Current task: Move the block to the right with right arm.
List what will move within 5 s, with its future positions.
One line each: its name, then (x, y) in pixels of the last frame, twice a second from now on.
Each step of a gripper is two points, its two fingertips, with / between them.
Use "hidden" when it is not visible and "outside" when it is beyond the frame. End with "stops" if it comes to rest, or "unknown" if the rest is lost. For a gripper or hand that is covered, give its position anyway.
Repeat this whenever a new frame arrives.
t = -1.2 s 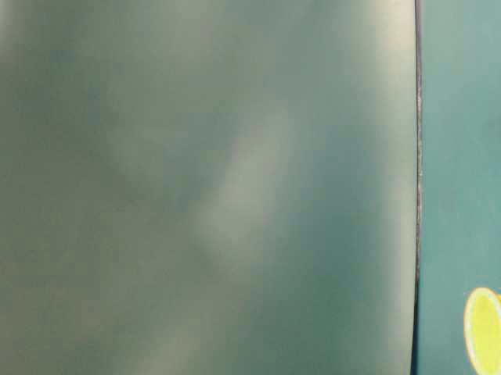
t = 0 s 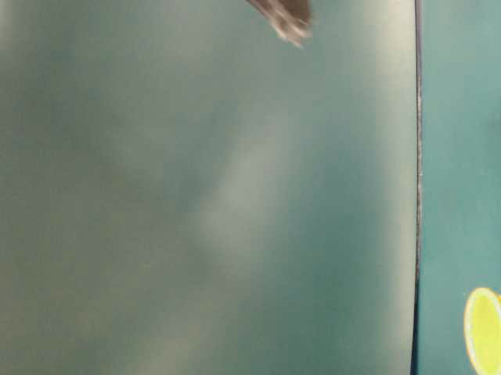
black robot gripper: (299, 45)/(308, 35) (429, 84)/(447, 76) outside outside outside (496, 54)/(499, 43) outside outside outside outside outside

